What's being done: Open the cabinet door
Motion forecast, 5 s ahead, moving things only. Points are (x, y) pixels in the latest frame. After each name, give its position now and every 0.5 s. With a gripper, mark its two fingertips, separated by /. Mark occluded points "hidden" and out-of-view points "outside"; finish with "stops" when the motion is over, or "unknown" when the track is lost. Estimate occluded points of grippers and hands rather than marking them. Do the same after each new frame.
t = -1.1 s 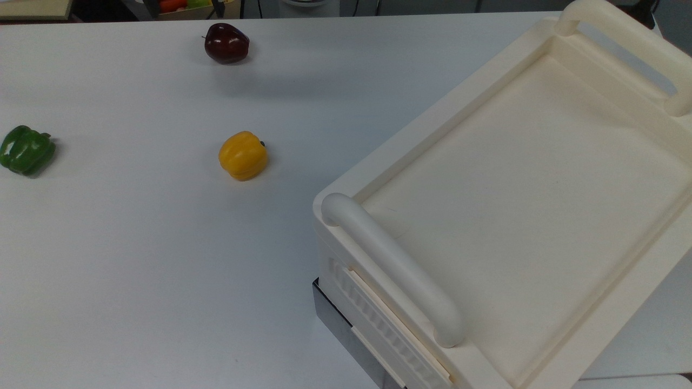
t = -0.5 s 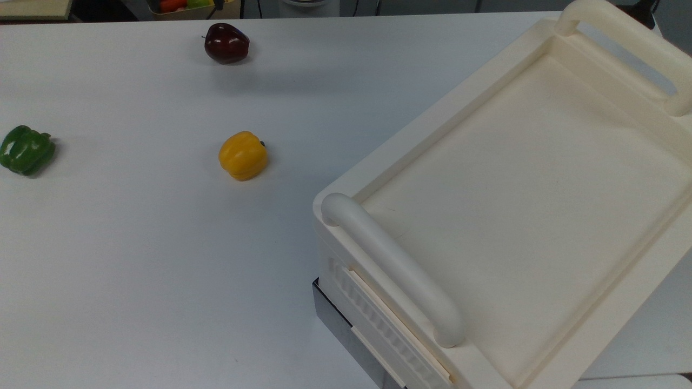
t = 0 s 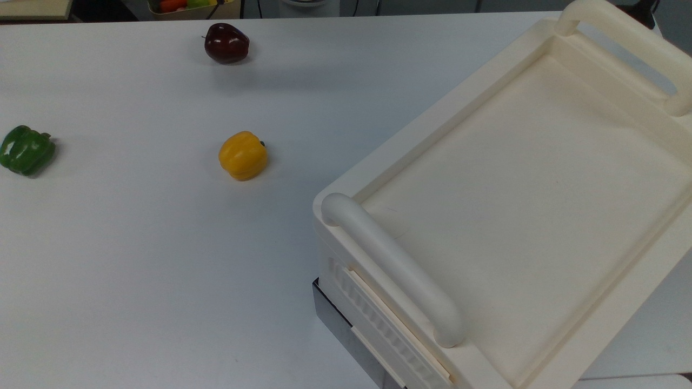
gripper: (161, 5)/(221, 4) (164, 3)/(223, 1) outside outside (183, 1)/outside (192, 4)/outside (256, 45)/(299, 31) (324, 59)/(373, 38) (404, 67)/(444, 46) (439, 93)/(472, 76) (443, 122)/(476, 106)

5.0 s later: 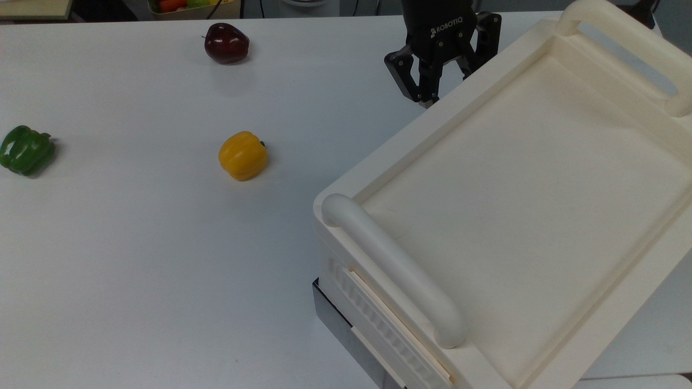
cream cabinet door with copper handle: hidden hidden hidden hidden hidden hidden hidden (376, 126) (290, 124) (237, 172) (240, 167)
gripper: (443, 122)/(476, 106) (436, 99)/(465, 80) (445, 86)/(472, 66) (465, 108)/(488, 90) (474, 113)/(482, 107) (475, 113)/(481, 108) (462, 105)/(469, 100) (388, 72)/(396, 66) (205, 41)/(239, 29) outside outside

